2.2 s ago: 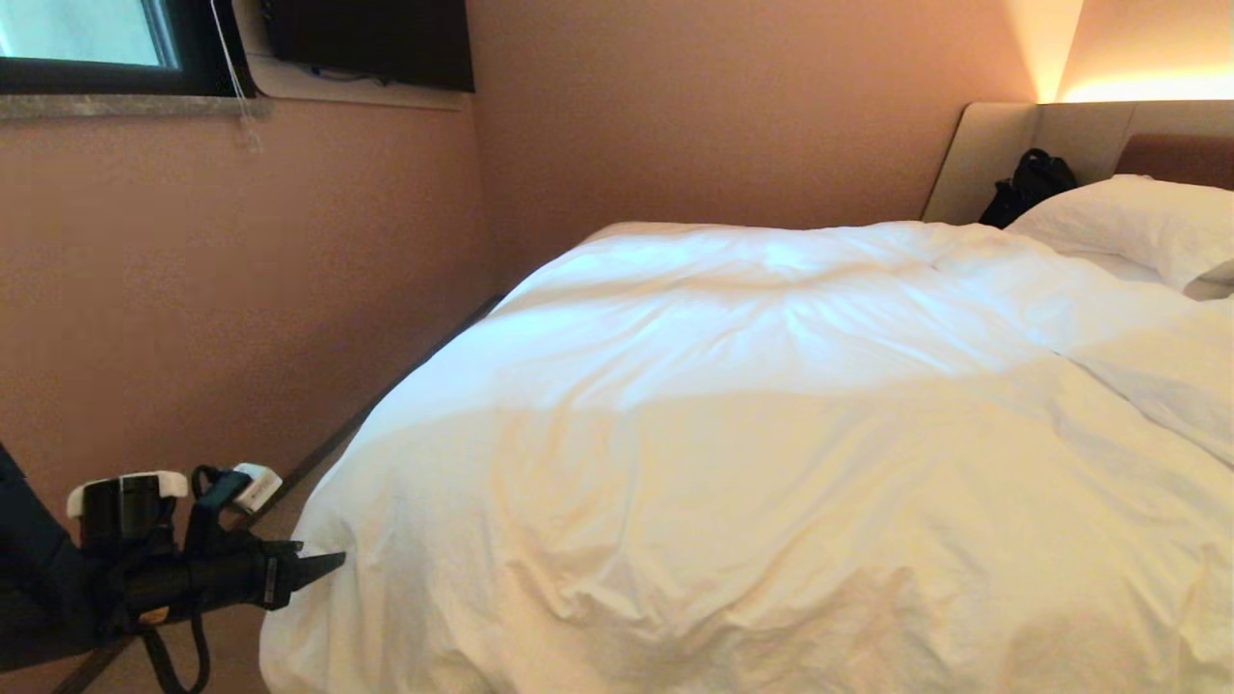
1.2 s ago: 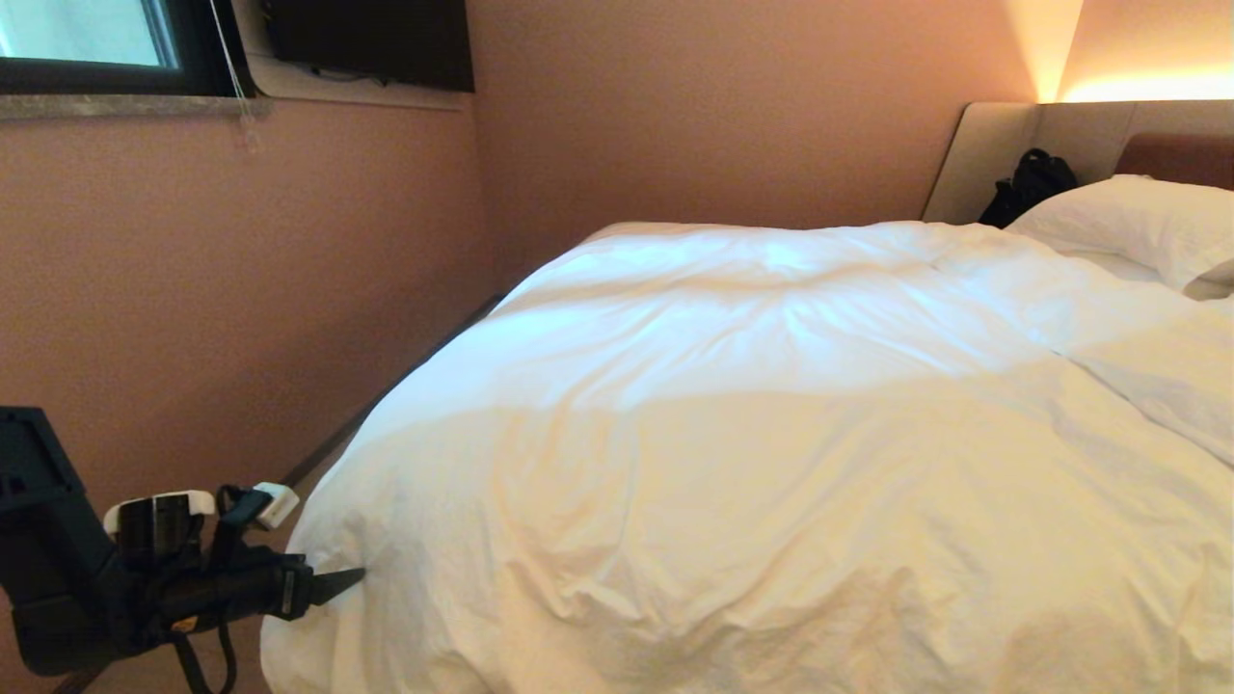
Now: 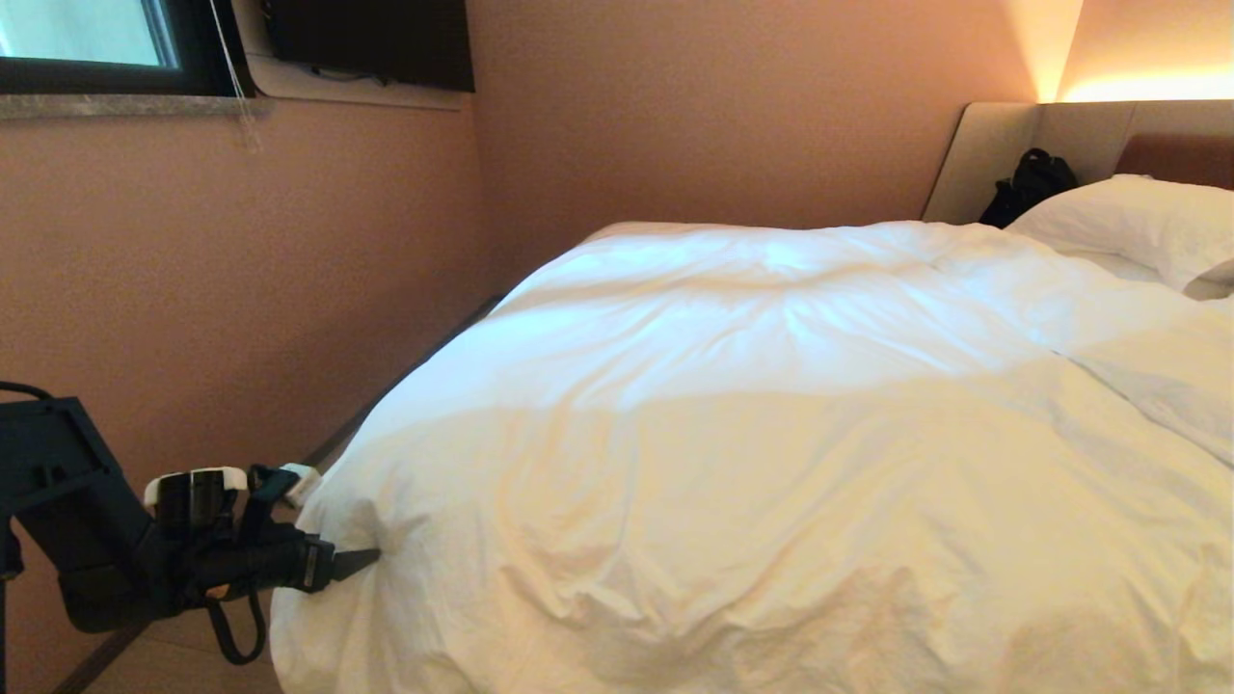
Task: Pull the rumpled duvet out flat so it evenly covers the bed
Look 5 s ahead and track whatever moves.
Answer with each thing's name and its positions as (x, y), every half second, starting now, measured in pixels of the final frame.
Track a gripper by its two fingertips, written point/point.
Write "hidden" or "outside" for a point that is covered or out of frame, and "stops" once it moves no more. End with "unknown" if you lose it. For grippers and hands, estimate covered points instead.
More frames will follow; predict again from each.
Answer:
robot's left gripper: (315, 538)/(375, 553) (317, 538)/(376, 554) (317, 538)/(376, 553) (322, 540)/(374, 554) (343, 544)/(352, 546) (345, 542)/(347, 543) (344, 526)/(346, 527) (345, 509)/(346, 510) (334, 477)/(336, 477) (337, 393)/(339, 392) (377, 347)/(378, 347)

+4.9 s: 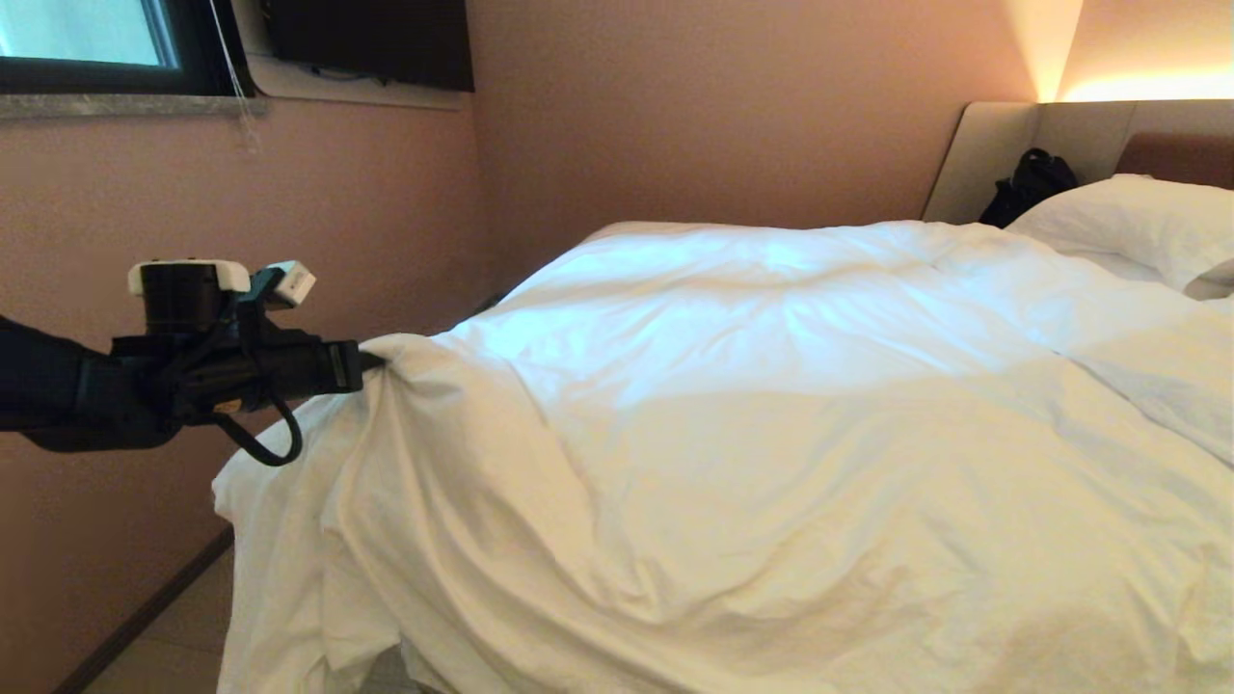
robot's left gripper: (368, 356)/(370, 356) (396, 345)/(398, 344) (407, 365)/(409, 365) (416, 389)/(417, 388) (419, 377)/(421, 376) (425, 345)/(427, 344) (429, 350)/(430, 349) (434, 386)/(436, 384) (435, 397)/(437, 395) (438, 402)/(439, 401) (425, 415)/(455, 397)

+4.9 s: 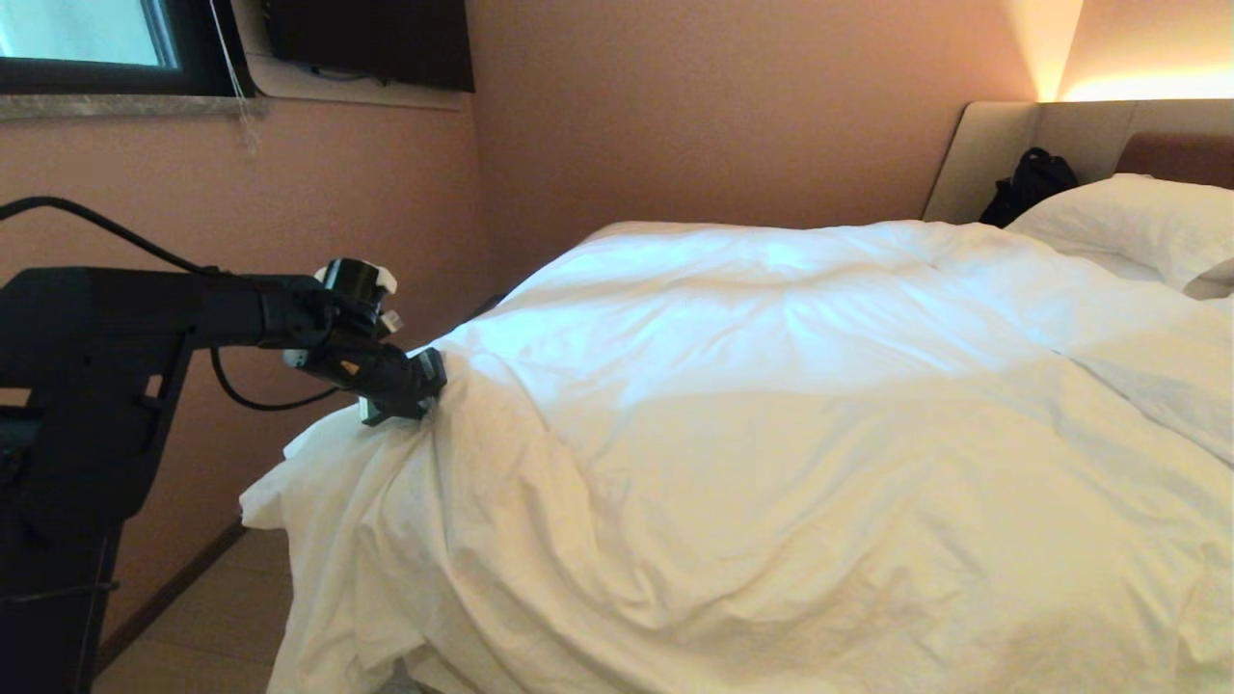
robot's left gripper: (427, 413)/(452, 398) (411, 437)/(461, 407) (392, 441)/(457, 402) (366, 446)/(444, 400) (316, 494)/(407, 452) (281, 576)/(337, 569) (307, 621)/(310, 621) (309, 664)/(312, 664) (326, 663)/(328, 663) (360, 685)/(363, 686) (364, 689)/(367, 689)

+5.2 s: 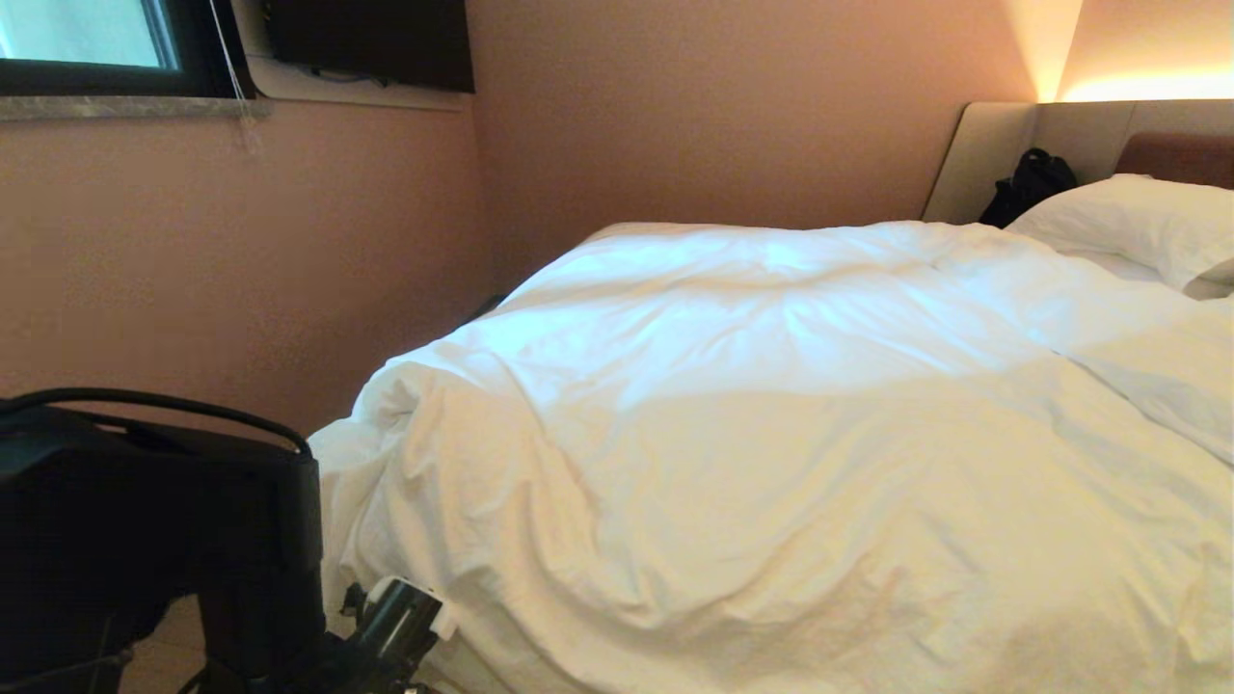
robot's left gripper: outside outside outside/(394, 692) outside outside outside/(398, 688) outside/(391, 689) (348, 692)/(353, 692) (348, 691)/(350, 690) (338, 629)/(341, 629) (266, 472)/(270, 472)

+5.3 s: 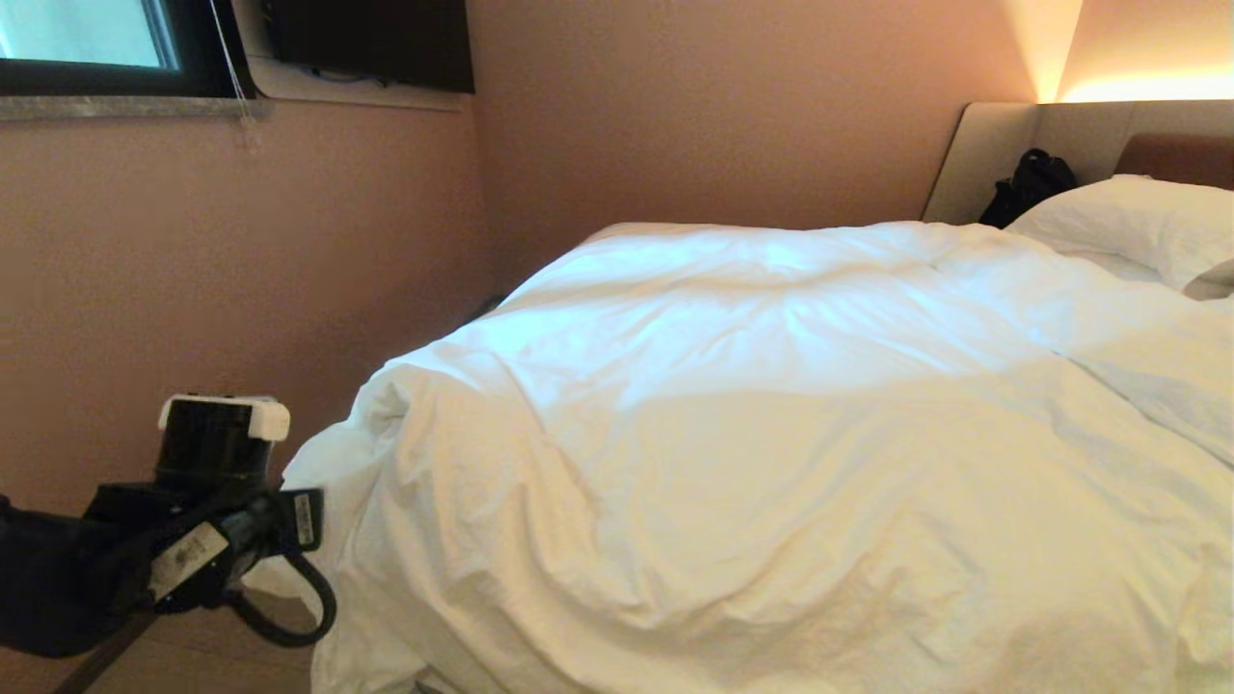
robot's left gripper: (267, 511)/(270, 511) (297, 633)/(299, 633) (289, 634)/(339, 629) (296, 624)/(373, 615) (303, 604)/(386, 597) (316, 611)/(373, 606) (344, 602)/(346, 601) (340, 573)/(342, 573) (311, 454)/(314, 454) (305, 315)/(307, 314) (347, 283)/(349, 282)

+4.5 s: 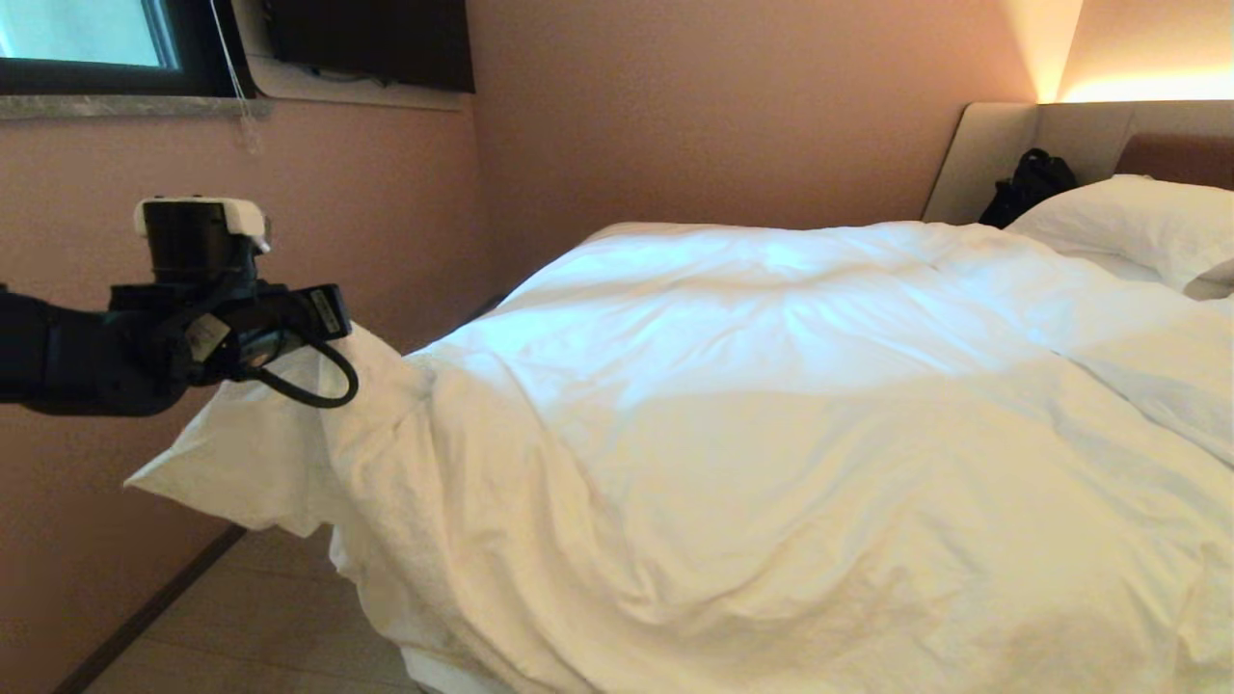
robot's left gripper: (307, 311)/(309, 310) (351, 285)/(353, 284) (390, 344)/(391, 343) (396, 369)/(398, 368) (392, 376)/(410, 372) (376, 380)/(429, 366) (370, 377)/(439, 359) (361, 357)/(438, 333) (333, 316)/(419, 288) (277, 355)/(375, 324) (158, 448)/(270, 420)

